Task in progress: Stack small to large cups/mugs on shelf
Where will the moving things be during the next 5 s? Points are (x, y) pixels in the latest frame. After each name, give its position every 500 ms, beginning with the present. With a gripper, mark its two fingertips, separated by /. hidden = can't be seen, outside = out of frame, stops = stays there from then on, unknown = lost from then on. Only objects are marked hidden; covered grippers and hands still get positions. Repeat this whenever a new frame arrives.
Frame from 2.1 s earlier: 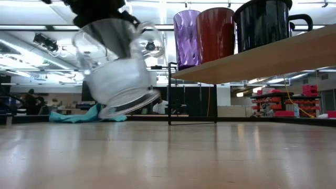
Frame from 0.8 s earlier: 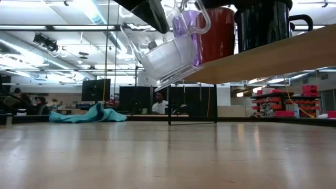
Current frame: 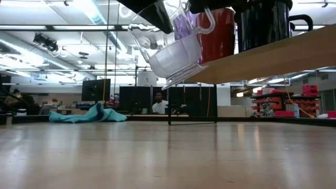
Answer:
small clear footed mug: (169, 42) (171, 45) (194, 32) (231, 9) hidden hidden hidden hidden hidden hidden hidden
left gripper: (167, 34)/(173, 29) (168, 35)/(174, 30) (150, 34)/(159, 32) (118, 32)/(134, 35) (90, 30)/(109, 36) (89, 0)/(107, 17) (90, 0)/(107, 17) outside outside outside outside

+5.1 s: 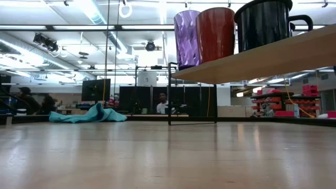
small clear footed mug: hidden hidden (332, 0) (332, 1) (332, 2) (327, 4) (323, 5) stops

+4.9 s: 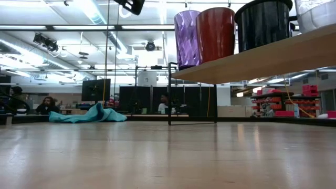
small clear footed mug: (322, 7) (325, 8) (328, 9) (331, 10) (333, 11) (335, 11) (335, 12) (335, 14) (335, 17) stops
right gripper: outside outside outside outside outside outside outside outside (333, 20)/(335, 13) (319, 18)/(335, 10) outside

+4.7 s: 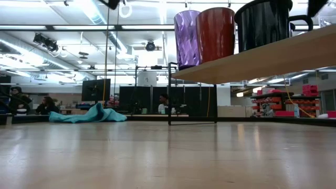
large clear footed mug: hidden hidden hidden hidden hidden hidden hidden (0, 105) (0, 104) (8, 80) (64, 65)
left gripper: outside outside outside outside outside outside outside (0, 93)/(0, 90) (0, 91)/(9, 88) (25, 74)/(34, 71) (87, 62)/(96, 58)

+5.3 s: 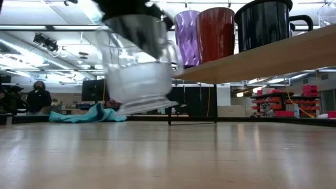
large clear footed mug: (140, 65) (173, 85) (204, 74) (235, 12) (243, 0) (240, 0) (241, 0) (243, 0) (245, 0) (246, 0) hidden
left gripper: (156, 59)/(165, 55) (188, 72)/(196, 68) (211, 55)/(220, 50) outside outside outside outside outside outside outside outside

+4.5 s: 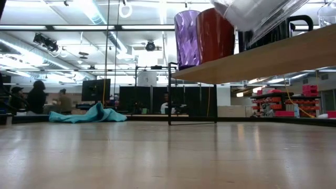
large clear footed mug: (246, 0) hidden hidden hidden hidden (311, 0) (315, 0) (317, 0) (315, 0) (312, 0) (309, 0)

